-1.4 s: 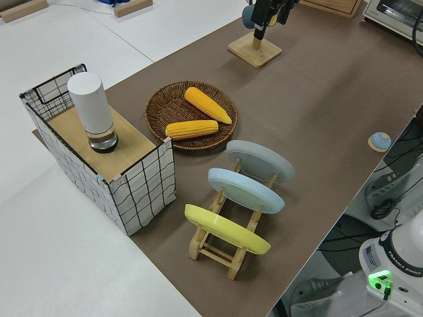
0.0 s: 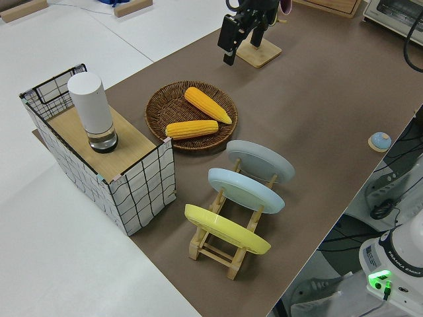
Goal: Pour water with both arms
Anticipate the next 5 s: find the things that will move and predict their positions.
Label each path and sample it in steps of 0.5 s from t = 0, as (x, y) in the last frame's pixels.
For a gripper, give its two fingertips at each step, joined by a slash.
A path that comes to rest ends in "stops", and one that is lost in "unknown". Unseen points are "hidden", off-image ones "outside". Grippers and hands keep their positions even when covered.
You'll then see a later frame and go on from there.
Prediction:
robot's left gripper: (255, 45)/(231, 61) (232, 62)/(204, 81) (206, 76)/(175, 95) (188, 83)/(156, 104) (167, 90)/(133, 113) (148, 97)/(112, 122) (126, 96)/(90, 120) (116, 99)/(81, 123) (113, 103)/(80, 126) (111, 103)/(78, 126) (106, 107)/(79, 127)
robot's right gripper: outside outside outside outside outside/(296, 1) outside/(288, 4) outside/(285, 3) outside/(281, 1) outside outside outside

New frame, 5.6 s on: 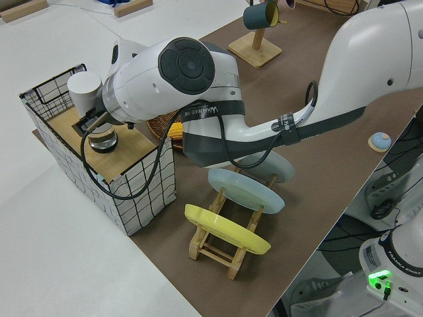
clear water bottle with white sleeve: (93, 112) (92, 111) (91, 110) (89, 107) (88, 103) (89, 93) (90, 84) (96, 74) (104, 65) (120, 48) (147, 30)
robot's left gripper: (102, 109)/(81, 125) (101, 108)/(80, 124) (100, 107)/(79, 123) (98, 106)/(76, 122) (96, 102)/(74, 118) (96, 96)/(73, 111) (100, 84)/(77, 100) (107, 77)/(84, 93) (118, 62)/(95, 79) (127, 50)/(104, 66) (155, 22)/(134, 37)

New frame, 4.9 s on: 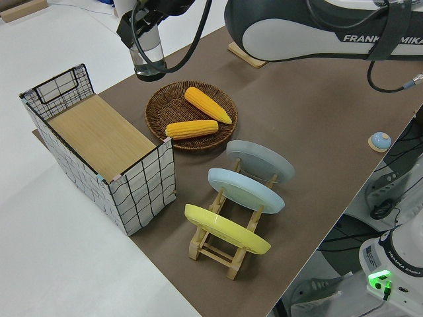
clear water bottle with white sleeve: (137, 29) (172, 31) (207, 34) (238, 40) (258, 56) (279, 72) (291, 82) stops
pink mug: hidden hidden hidden hidden hidden hidden (299, 54) (287, 67) (278, 81) (276, 92) (275, 93)
robot's left gripper: (148, 27)/(126, 42) (178, 18)/(159, 32) (214, 24)/(199, 38) (246, 41)/(232, 55) (271, 59)/(259, 73) (289, 77)/(276, 90) (293, 83)/(281, 96) stops
robot's right gripper: outside outside outside outside (345, 13)/(344, 14) (324, 34)/(323, 35) (304, 52)/(303, 52) (292, 61)/(291, 62) (290, 76)/(289, 76) (286, 87)/(286, 88) (287, 86)/(281, 90)

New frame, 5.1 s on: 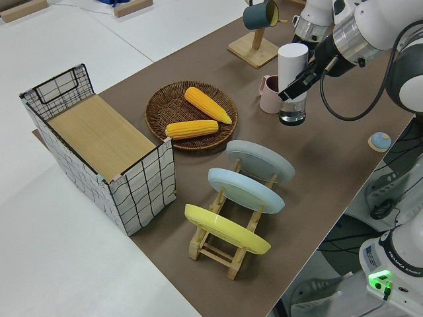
clear water bottle with white sleeve: (292, 85) (298, 81) (302, 81) (305, 80) (309, 81) (312, 83) (315, 84) (310, 88) (303, 92) stops
robot's left gripper: (294, 85)/(282, 98) (300, 82)/(288, 94) (302, 82)/(290, 94) (306, 81)/(293, 92) (314, 83)/(301, 93) (319, 84)/(305, 93) (319, 85)/(306, 94) (315, 92)/(302, 101) (308, 93)/(295, 102) stops
robot's right gripper: (288, 85)/(279, 90) (290, 79)/(277, 86) (300, 55)/(287, 62) (314, 9)/(307, 19) outside outside outside outside outside stops

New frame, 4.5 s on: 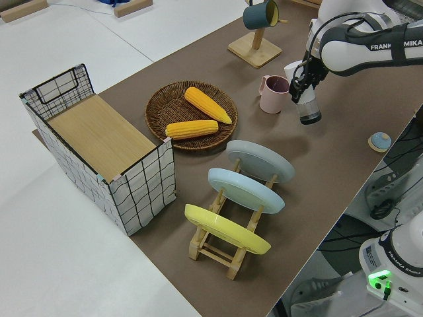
robot's left gripper: (307, 94)/(294, 102) (310, 94)/(297, 102) (310, 94)/(298, 103) (311, 93)/(298, 102) (312, 93)/(300, 102) (313, 93)/(300, 101) (313, 93)/(301, 102) (314, 94)/(301, 103) (315, 92)/(302, 101) (316, 89)/(304, 98) (318, 82)/(305, 91)

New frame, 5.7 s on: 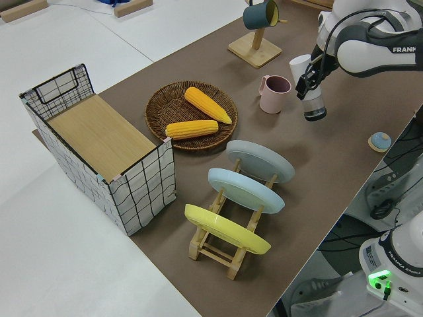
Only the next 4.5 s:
clear water bottle with white sleeve: (308, 88) (287, 71) (266, 53) (238, 38) (196, 29) (164, 43) (135, 65) (114, 84) (108, 95) (101, 106)
robot's left gripper: (312, 88)/(299, 98) (307, 82)/(295, 92) (268, 66)/(256, 78) (244, 33)/(232, 45) (201, 29)/(186, 40) (169, 31)/(152, 43) (137, 60)/(115, 74) (122, 86)/(99, 101) (108, 103)/(84, 118) (107, 106)/(85, 122)

